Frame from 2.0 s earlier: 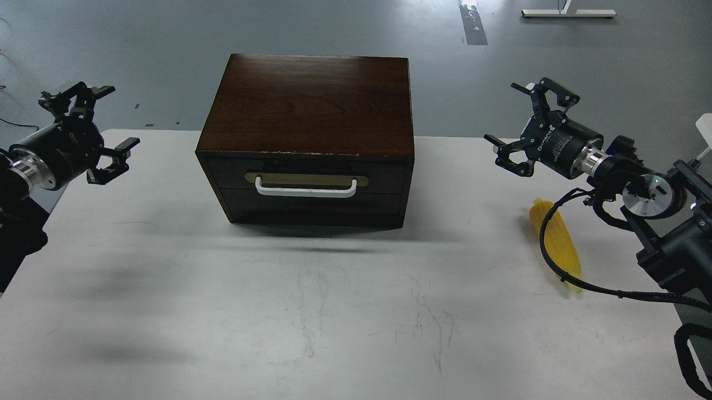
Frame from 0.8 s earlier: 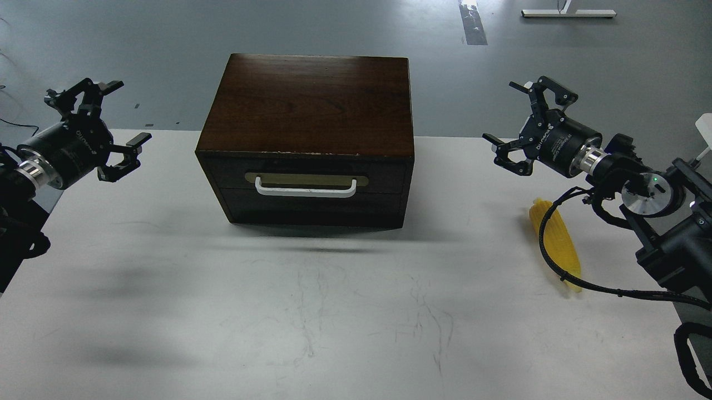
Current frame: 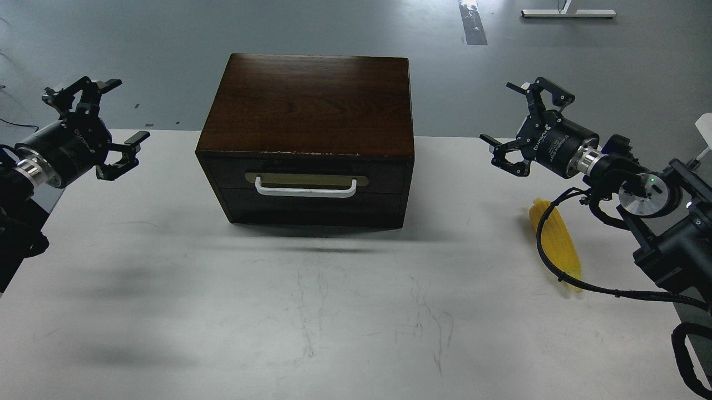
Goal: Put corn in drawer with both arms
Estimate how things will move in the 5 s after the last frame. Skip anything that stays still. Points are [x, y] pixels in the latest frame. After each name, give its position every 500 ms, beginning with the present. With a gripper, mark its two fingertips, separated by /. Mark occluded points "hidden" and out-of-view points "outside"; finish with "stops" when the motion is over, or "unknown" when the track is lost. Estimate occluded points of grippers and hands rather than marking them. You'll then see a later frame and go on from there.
robot's left gripper: [111, 78]/[141, 126] [108, 71]/[140, 120] outside/[18, 57] outside outside [283, 134]/[259, 73] [300, 213]/[290, 155] [315, 234]/[307, 180] [333, 229]/[324, 178] [330, 237]/[322, 187] [322, 238]/[314, 189]
robot's right gripper: [509, 86]/[484, 133] [531, 72]/[502, 120] [536, 72]/[507, 120] [552, 67]/[522, 115] [565, 67]/[533, 115] [567, 72]/[535, 120] [567, 72]/[535, 120] [567, 70]/[535, 117] [575, 66]/[542, 114] stops

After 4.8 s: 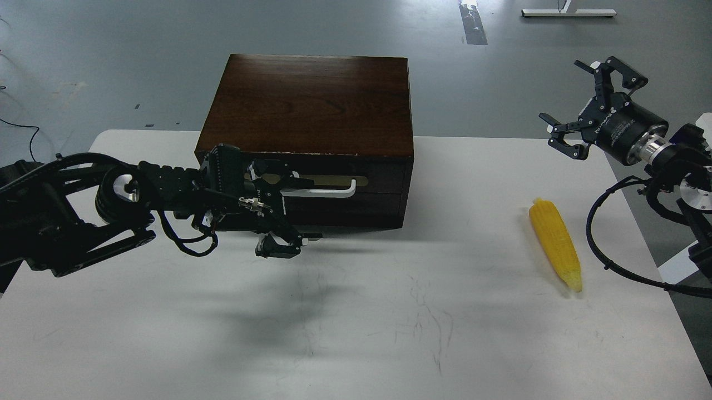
wooden drawer with white handle: [305, 177] [305, 179] [305, 185] [303, 194] [299, 201] [297, 205] [296, 207] [295, 209] [293, 214] [290, 219] [291, 221]
robot's left gripper: [321, 236]/[313, 187] [326, 242]/[318, 193] [324, 254]/[318, 205] [331, 276]/[328, 224] [312, 290]/[309, 237] [308, 300]/[304, 248] [309, 303]/[305, 249] [309, 306]/[306, 252] [303, 319]/[301, 263] [297, 332]/[295, 276] [299, 339]/[297, 282]

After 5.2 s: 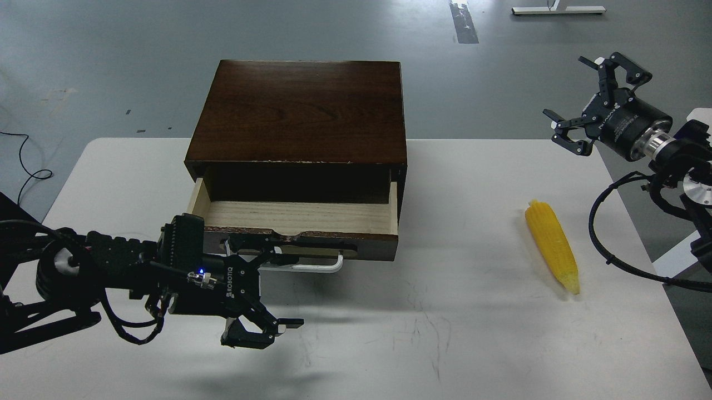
yellow corn cob: [554, 244] [554, 244] [554, 244] [554, 244] [554, 244] [554, 244] [554, 244] [554, 244] [554, 244] [552, 243] [537, 215]
robot's left gripper: [299, 339]/[298, 282] [303, 320]/[300, 263] [305, 314]/[302, 256] [313, 260]/[305, 199] [243, 22]/[212, 0] outside [52, 27]/[85, 82] [38, 31]/[71, 85] [36, 33]/[69, 87] stops
robot's right gripper: [582, 60]/[548, 108] [584, 63]/[550, 111] [585, 66]/[551, 113] [585, 67]/[551, 114] [574, 74]/[545, 122] [579, 70]/[571, 121] [590, 128]/[631, 142] [568, 207]/[612, 204] [558, 238]/[600, 232] [541, 237]/[580, 232] [536, 235]/[536, 235]

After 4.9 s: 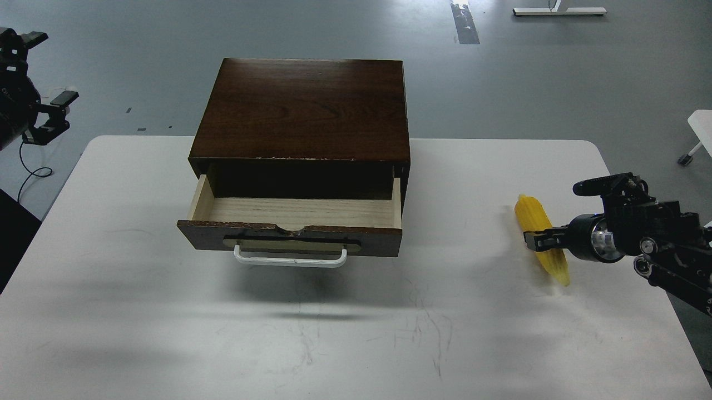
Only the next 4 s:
yellow corn cob: [542, 238] [514, 100] [382, 133] [308, 166] [303, 180] [303, 188] [310, 186] stops
robot's left gripper: [32, 30]/[65, 84] [29, 29]/[61, 83] [20, 26]/[54, 81] [4, 21]/[39, 77] outside/[20, 70] outside/[21, 70] outside/[20, 70] outside/[26, 71] outside/[35, 82]
robot's right gripper: [543, 242]/[544, 242] [510, 123]/[510, 123] [373, 99]/[373, 99] [315, 170]/[315, 169] [312, 216]/[316, 160] [300, 186]/[310, 128] outside [545, 14]/[525, 69] [553, 56]/[531, 107]

